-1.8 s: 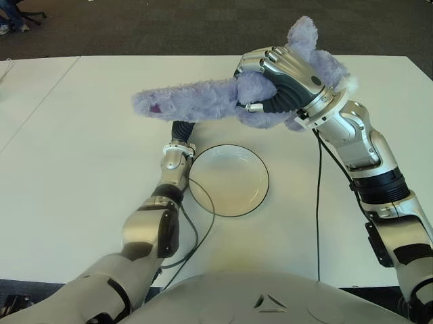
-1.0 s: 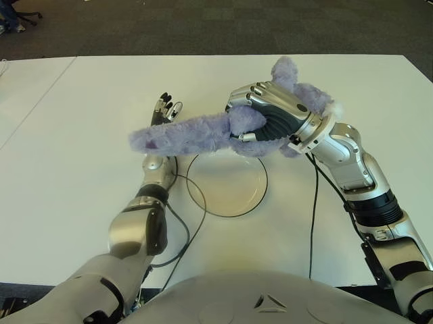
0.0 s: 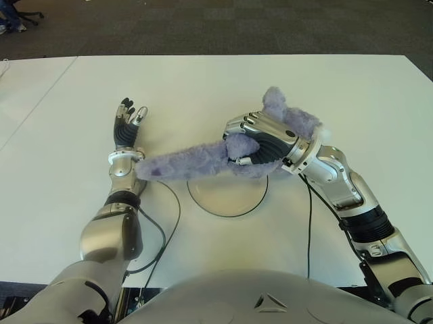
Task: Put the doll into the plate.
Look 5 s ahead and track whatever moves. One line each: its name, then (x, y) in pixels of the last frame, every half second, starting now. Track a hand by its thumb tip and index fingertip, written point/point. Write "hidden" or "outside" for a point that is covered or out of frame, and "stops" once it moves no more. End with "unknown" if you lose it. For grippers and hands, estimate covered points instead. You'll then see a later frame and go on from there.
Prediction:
purple plush bunny doll: (239, 143) (236, 151) (228, 156) (222, 156) (219, 155) (216, 153) (212, 132) (198, 125) (176, 135) (166, 141) (174, 158)
white plate with dark rim: (227, 180) (227, 180) (220, 182) (215, 183) (214, 182) (213, 182) (214, 180) stops
left robot hand: (145, 107)/(127, 99) (147, 108)/(127, 99) (149, 108)/(130, 99) (150, 108)/(129, 99) (149, 108)/(127, 99) (149, 107)/(125, 99) (152, 106)/(128, 98) (157, 106)/(134, 97) (162, 107)/(138, 97) (163, 107)/(139, 97) (166, 106)/(141, 95)
right robot hand: (229, 161)/(224, 137) (224, 170)/(218, 147) (212, 175)/(207, 153) (204, 175)/(199, 153) (201, 172)/(196, 151) (199, 169)/(193, 150) (201, 145)/(197, 124) (191, 137)/(187, 113) (176, 145)/(170, 121) (170, 151)/(164, 126) (173, 173)/(165, 149)

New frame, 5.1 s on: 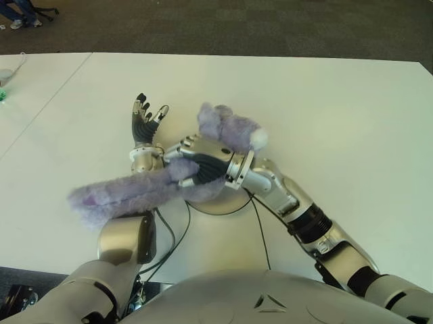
left robot hand: (167, 106)/(141, 94) (165, 106)/(141, 97) (165, 106)/(142, 98) (166, 106)/(143, 97) (168, 104)/(141, 98) (178, 103)/(150, 97) (179, 103)/(151, 96) stops
right robot hand: (173, 184)/(164, 161) (173, 194)/(167, 169) (172, 205)/(163, 168) (170, 214)/(157, 161) (171, 210)/(156, 156) (176, 195)/(155, 140) (176, 195)/(155, 140) (176, 195)/(155, 140) (176, 194)/(156, 139) (178, 190)/(157, 134) (182, 184)/(159, 128)

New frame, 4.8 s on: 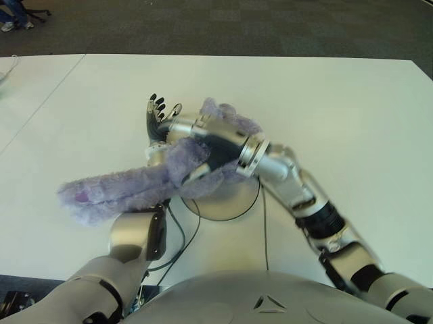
right robot hand: (182, 184)/(159, 128) outside outside outside outside (340, 51)/(374, 28) (293, 96)/(322, 68) (291, 98)/(322, 69) (290, 100)/(321, 69) (294, 101)/(320, 78) (297, 103)/(319, 86)

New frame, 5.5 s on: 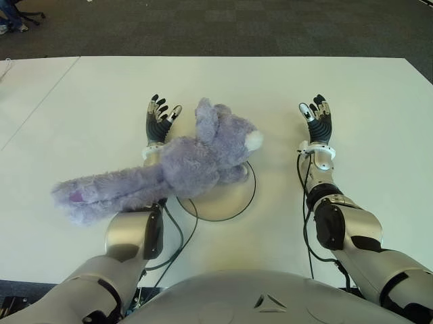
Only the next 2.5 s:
right robot hand: (301, 104)/(319, 95) (295, 105)/(316, 94) (284, 110)/(309, 94) (269, 117)/(298, 95) (276, 118)/(304, 98) (278, 117)/(306, 98)

